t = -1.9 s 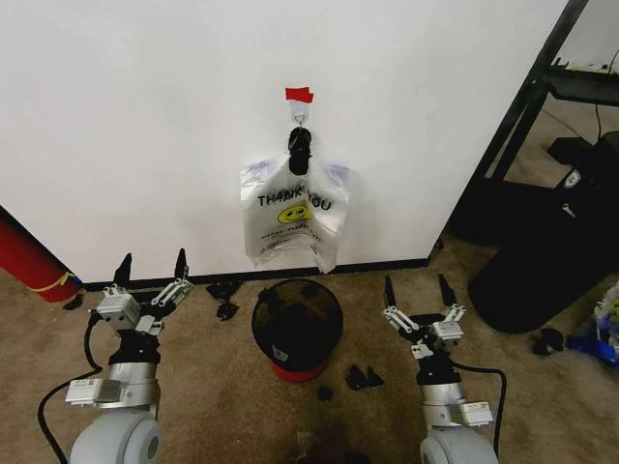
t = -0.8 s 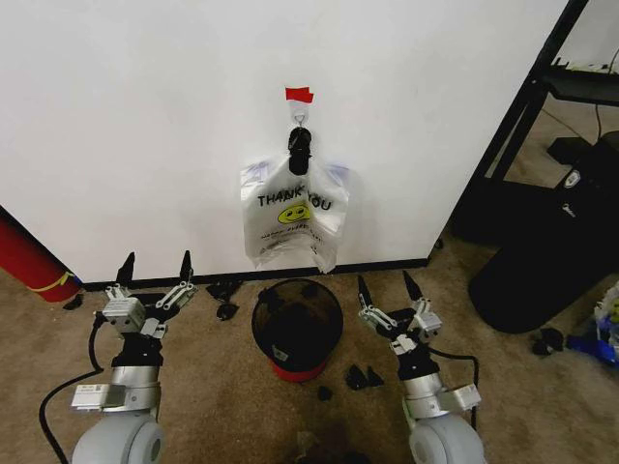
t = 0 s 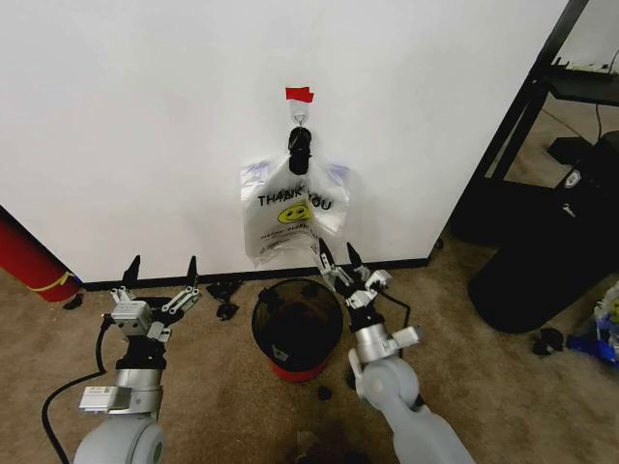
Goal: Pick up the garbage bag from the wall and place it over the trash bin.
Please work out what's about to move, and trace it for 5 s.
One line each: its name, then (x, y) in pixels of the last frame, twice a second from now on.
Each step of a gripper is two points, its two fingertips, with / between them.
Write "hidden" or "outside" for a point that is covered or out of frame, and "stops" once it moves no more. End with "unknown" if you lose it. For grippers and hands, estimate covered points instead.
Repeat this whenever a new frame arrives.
robot's left gripper: (139, 258)/(191, 258) (141, 257)/(193, 258) (141, 260)/(194, 261) (141, 262)/(193, 264) (145, 265)/(196, 267) (145, 267)/(197, 269) (149, 267)/(200, 269) (150, 267)/(201, 269) (150, 268)/(201, 270) (147, 268)/(198, 269) (145, 267)/(196, 269)
robot's right gripper: (348, 246)/(324, 245) (320, 221)/(302, 214) (313, 201)/(298, 191) (303, 191)/(283, 181) (306, 182)/(286, 172) (308, 174)/(288, 164) (304, 166)/(292, 160) (304, 163)/(298, 160) (303, 164)/(303, 164) (302, 181)/(302, 181) (307, 202)/(307, 202)

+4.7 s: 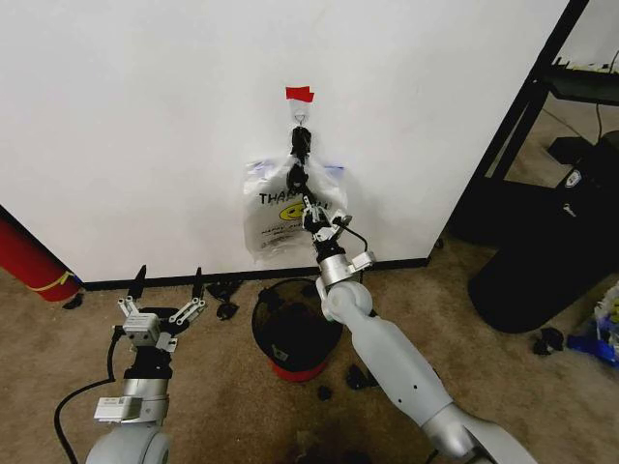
translucent smiley plastic bag with blue handles: (296, 210) (298, 212) (301, 214) (302, 214) (306, 219) (313, 227) (313, 230) (313, 234) (313, 235) (309, 231) (331, 221)
robot's right gripper: (304, 188)/(304, 188) (309, 210)/(309, 210) (315, 233)/(315, 233) (319, 253)/(319, 253) (324, 269)/(324, 269) (327, 286)/(327, 286) (328, 304)/(328, 305) (330, 317)/(330, 317) (330, 326)/(329, 326) (335, 301)/(335, 301) (360, 264)/(360, 264)

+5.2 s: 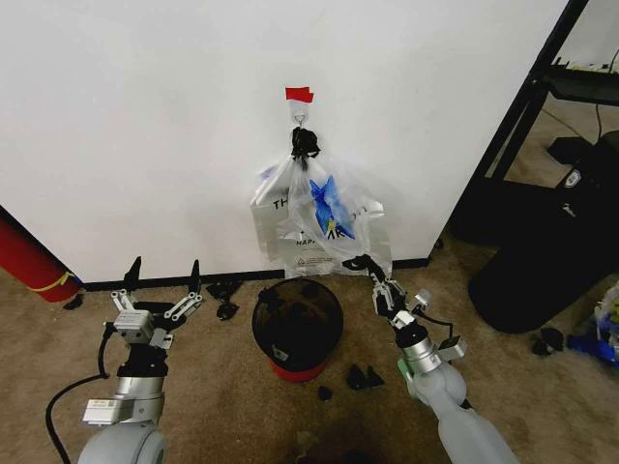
translucent smiley plastic bag with blue handles: (334, 221) (332, 221) (330, 223) (327, 224) (326, 224) stops
robot's left gripper: (140, 259)/(194, 262) (161, 238)/(214, 246) (192, 211)/(239, 230) (220, 193)/(262, 220) (270, 191)/(304, 222) (314, 199)/(338, 235) (300, 201)/(316, 237) (292, 195)/(306, 227) (296, 199)/(303, 212) (293, 200)/(295, 204) (290, 196)/(300, 213)
robot's right gripper: (367, 261)/(367, 261) (369, 258)/(369, 258) (355, 262)/(355, 262) (345, 264)/(345, 264) (335, 265)/(335, 265) (336, 264)/(336, 264) (335, 265)/(335, 265) (334, 265)/(334, 265) (334, 266)/(334, 266) stops

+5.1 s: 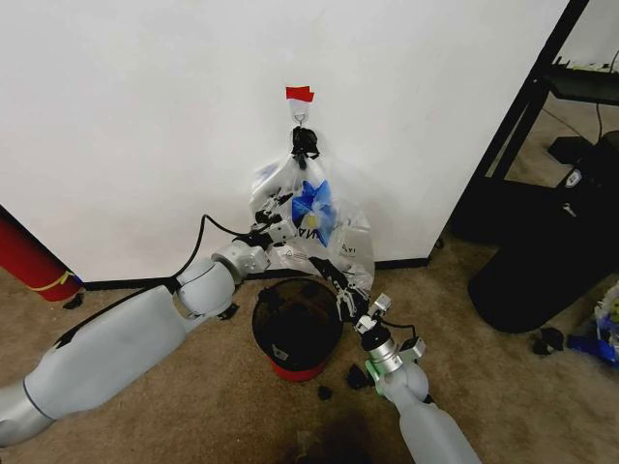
translucent smiley plastic bag with blue handles: (321, 225) (321, 225) (321, 225) (320, 225) (309, 226) stops
robot's left gripper: (290, 194)/(302, 215) (287, 188)/(304, 219) (293, 196)/(302, 211) (296, 205)/(296, 206) (268, 199)/(268, 199) (266, 219)/(266, 219) (273, 230)/(273, 230) (274, 234)/(274, 234) (280, 237)/(280, 237) stops
robot's right gripper: (331, 269)/(331, 269) (332, 270)/(332, 270) (331, 271)/(331, 271) (333, 270)/(333, 271) (347, 270)/(347, 270) (354, 276)/(353, 276) (381, 275)/(368, 279) (412, 275)/(382, 283) (382, 231)/(352, 250) (351, 204)/(325, 235) (327, 214)/(309, 250)

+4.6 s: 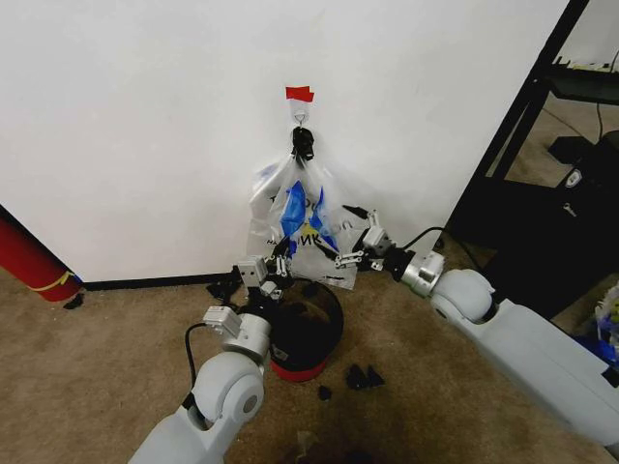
robot's left gripper: (287, 239)/(287, 239) (280, 237)/(281, 237) (279, 238)/(279, 238) (277, 242)/(277, 242) (273, 244)/(273, 244) (272, 247)/(272, 247) (272, 250)/(272, 250) stops
robot's right gripper: (342, 209)/(319, 242) (329, 214)/(312, 249) (362, 204)/(343, 238) (406, 197)/(372, 217) (408, 201)/(373, 208) (419, 205)/(387, 201) (418, 211)/(395, 200) (394, 212)/(360, 225) (374, 178)/(346, 213) (360, 196)/(347, 230) (357, 209)/(354, 224)

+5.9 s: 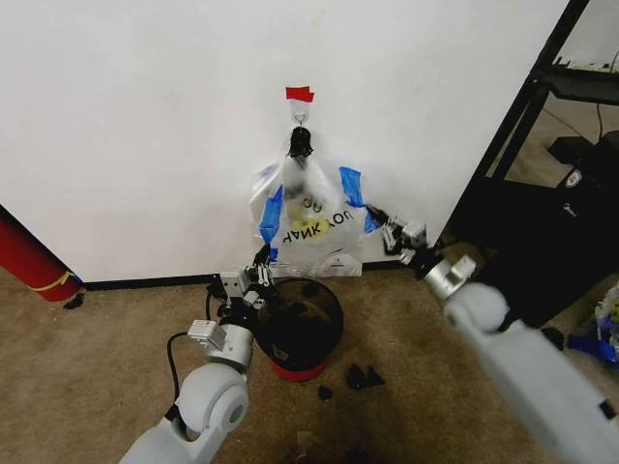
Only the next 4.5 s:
translucent smiley plastic bag with blue handles: (312, 219) (307, 230) (300, 245) (293, 263) (299, 263) (295, 240) (297, 270) (297, 284) (296, 295) (297, 309)
robot's left gripper: (267, 246)/(267, 246) (245, 242)/(245, 242) (225, 255)/(226, 255) (208, 265)/(208, 265) (202, 246)/(202, 246) (175, 219)/(175, 219) (183, 237)/(183, 237) (205, 261)/(205, 261) (201, 277)/(201, 277) (222, 306)/(222, 306)
robot's right gripper: (368, 209)/(368, 209) (368, 251)/(368, 252) (375, 287)/(375, 288) (368, 306)/(368, 307) (381, 284)/(381, 284) (396, 256)/(396, 256) (392, 263)/(392, 263) (392, 273)/(392, 273) (373, 294)/(373, 294) (367, 320)/(367, 320)

